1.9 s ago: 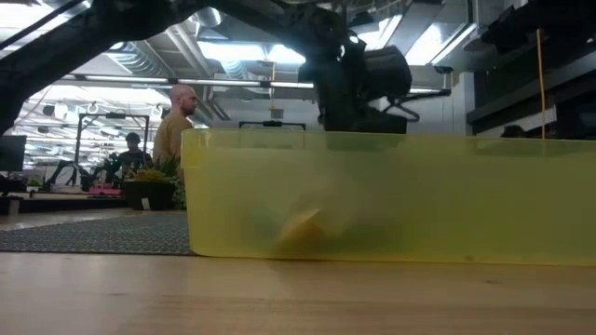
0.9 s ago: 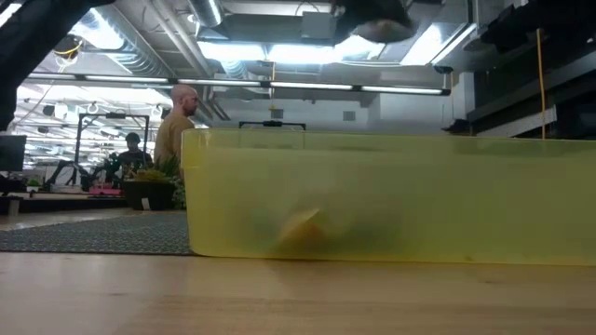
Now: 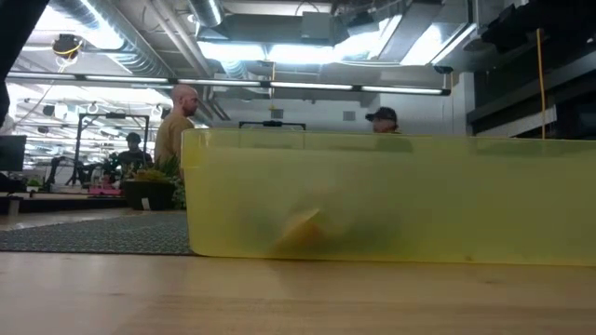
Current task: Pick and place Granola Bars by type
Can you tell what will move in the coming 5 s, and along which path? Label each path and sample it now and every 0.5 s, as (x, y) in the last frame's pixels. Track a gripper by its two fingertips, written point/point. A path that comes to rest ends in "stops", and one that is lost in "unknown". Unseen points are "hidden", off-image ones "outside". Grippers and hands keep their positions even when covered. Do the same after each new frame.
white and red granola bar: hidden hidden (431, 35) (433, 98) hidden hidden hidden hidden hidden hidden hidden
orange granola bar: (302, 231) (302, 231) (302, 231) (302, 231) (296, 231) (290, 231) stops
robot's left gripper: outside outside (469, 35)/(473, 30) (470, 97)/(473, 94) (459, 189)/(461, 188) (462, 192)/(465, 190) (471, 157)/(483, 152) (428, 121)/(434, 116) outside outside outside
robot's right gripper: (507, 23)/(485, 38) (508, 23)/(485, 38) (513, 23)/(489, 39) (514, 25)/(490, 41) (514, 26)/(490, 41) (514, 26)/(490, 41) (516, 27)/(492, 43) (518, 29)/(494, 45) (538, 25)/(507, 39) (581, 10)/(542, 24) outside/(550, 16)

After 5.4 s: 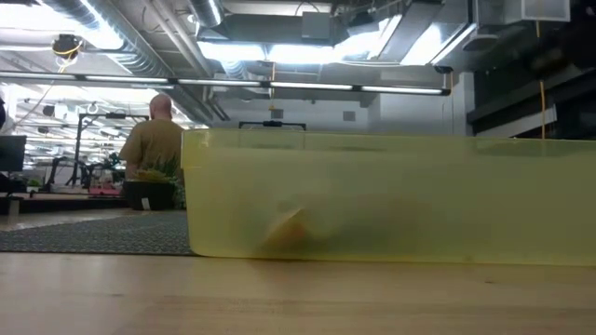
blue-grey granola bar: hidden hidden hidden hidden hidden hidden hidden hidden (383, 54) (385, 56) (392, 69)
robot's right gripper: outside outside outside outside outside outside outside (485, 30)/(480, 36) (391, 60)/(392, 64) (380, 66)/(380, 70) (400, 65)/(401, 67)

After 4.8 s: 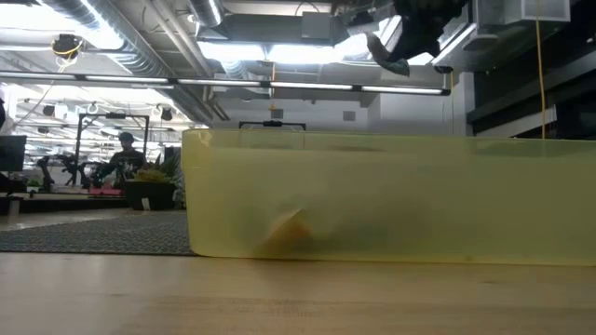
blue-grey granola bar: (386, 57) (401, 87) (387, 121) hidden hidden hidden hidden hidden hidden hidden hidden
robot's left gripper: outside outside outside outside outside outside outside outside outside (163, 65)/(163, 65) (161, 78)/(161, 78)
robot's right gripper: (390, 61)/(391, 64) (405, 89)/(406, 91) (392, 132)/(393, 133) (383, 154)/(384, 155) (369, 174)/(369, 175) (369, 196)/(368, 197) (358, 179)/(359, 181) (343, 121)/(343, 123) (336, 80)/(335, 86) (340, 44)/(337, 53) (401, 49)/(391, 60)

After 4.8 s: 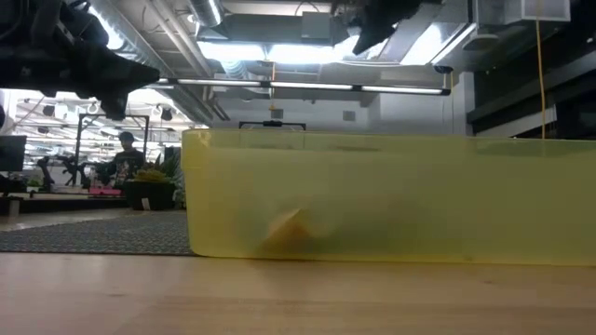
robot's right gripper: (362, 40)/(356, 51) (475, 22)/(450, 39) outside/(567, 48) outside outside outside outside outside outside outside outside

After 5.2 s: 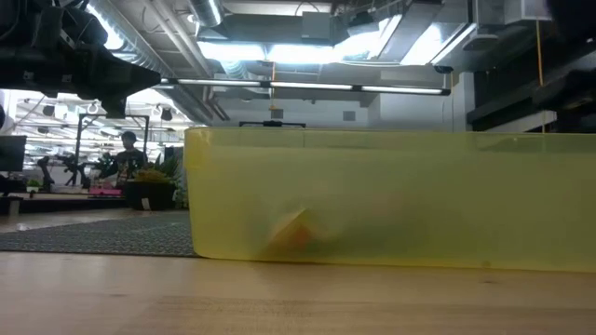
dark brown granola bar: hidden (577, 28) (555, 13) hidden hidden hidden (417, 17) (418, 52) (413, 84) (405, 110) (402, 125)
robot's right gripper: outside outside (567, 2)/(549, 19) outside outside outside/(428, 6) (426, 28)/(427, 33) (434, 61)/(437, 63) (429, 91)/(432, 92) (417, 116)/(420, 118) (415, 140)/(418, 142)

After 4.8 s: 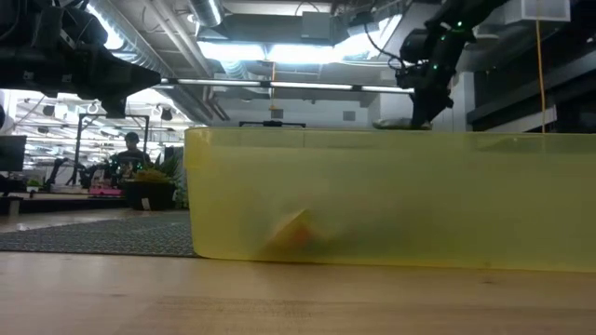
robot's right gripper: (415, 130)/(418, 131) (410, 156)/(413, 157) (404, 177)/(407, 178) (416, 204)/(420, 205) (412, 204)/(416, 205) (407, 183)/(416, 185) (379, 64)/(377, 73) outside outside (481, 28)/(481, 28) (475, 82)/(475, 82)

